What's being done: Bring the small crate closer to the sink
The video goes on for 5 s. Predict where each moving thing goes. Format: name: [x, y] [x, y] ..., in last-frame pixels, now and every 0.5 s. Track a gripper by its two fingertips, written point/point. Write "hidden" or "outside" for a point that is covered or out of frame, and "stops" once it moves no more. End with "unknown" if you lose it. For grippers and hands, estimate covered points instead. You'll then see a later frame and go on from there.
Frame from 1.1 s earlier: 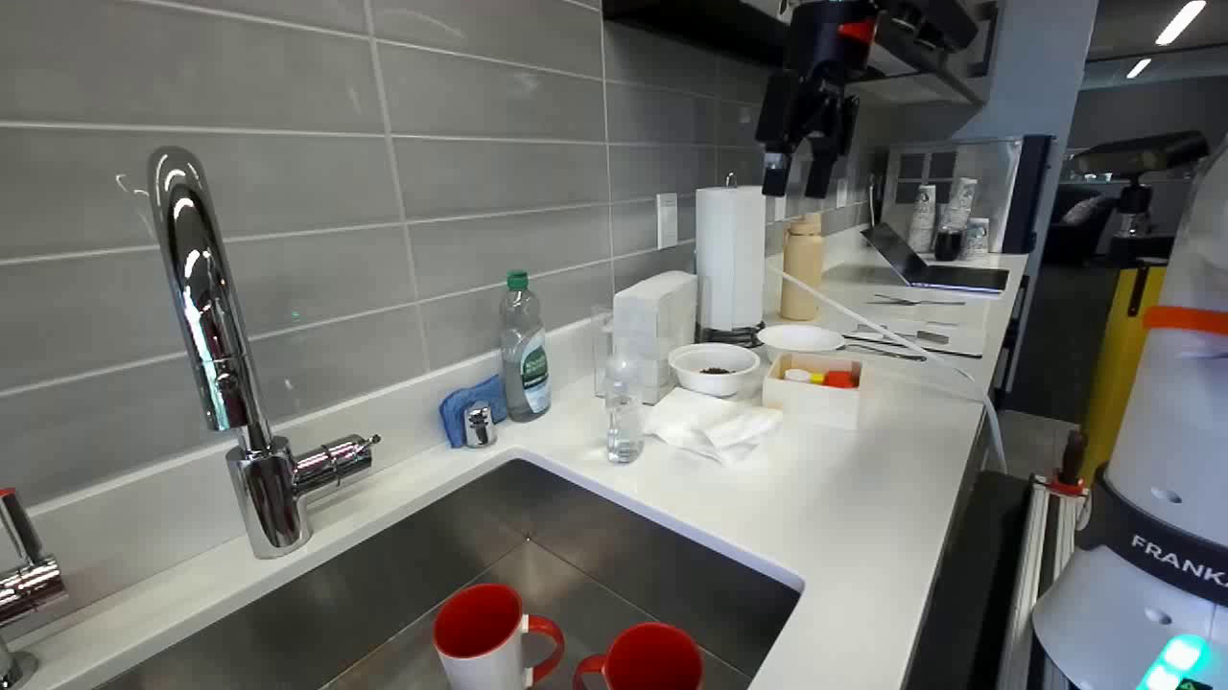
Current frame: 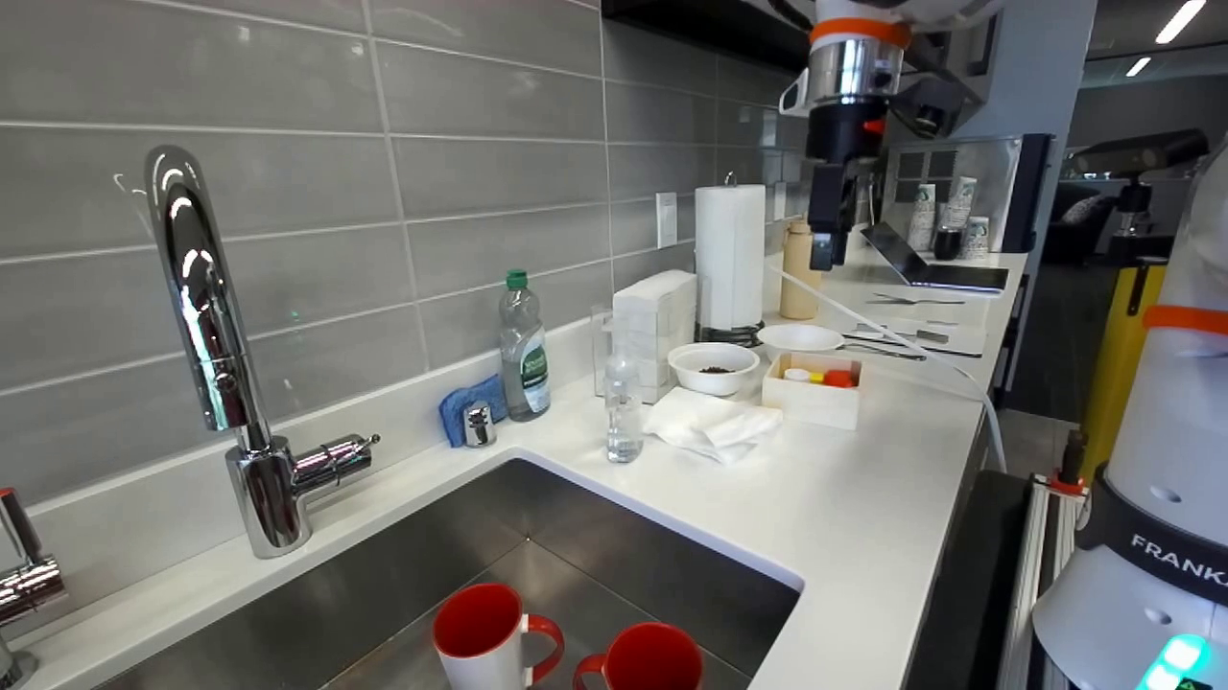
small white crate: [812, 389] [812, 389] [812, 389] [812, 389] [812, 389] [819, 393] [838, 396] [865, 399] stops
gripper: [834, 265]/[822, 271] [833, 311]/[831, 327] [845, 341]/[847, 362] [846, 374]/[846, 397] [821, 391]/[817, 415] [843, 415]/[842, 431] [861, 408]/[861, 409] [895, 396]/[895, 396] [899, 399]/[899, 399] [884, 394]/[887, 403] [892, 377]/[896, 399]

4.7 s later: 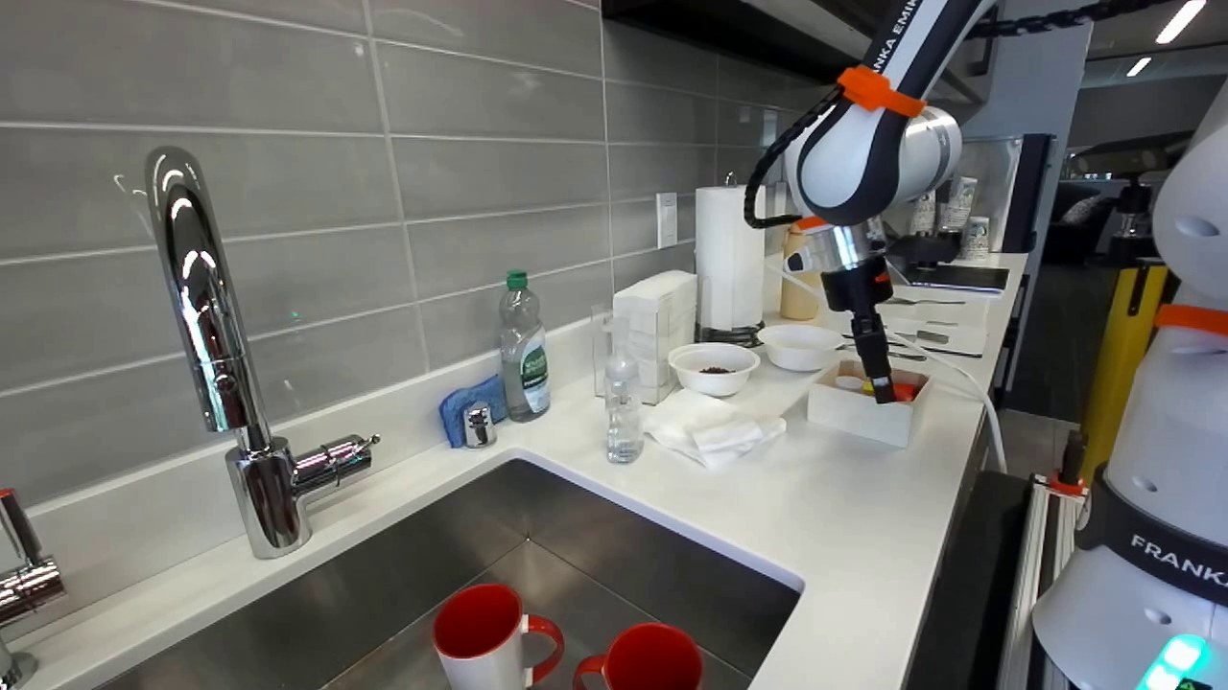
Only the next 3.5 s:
small white crate: [869, 402] [871, 402] [873, 402] [879, 412] [858, 421] [846, 433] [840, 446] [837, 454]
gripper: [884, 386]/[887, 400] [900, 385]/[903, 407] [904, 413]/[907, 433] [891, 438]/[900, 456] [862, 448]/[877, 467] [850, 470]/[868, 487] [844, 485]/[862, 501] [837, 481]/[857, 496]

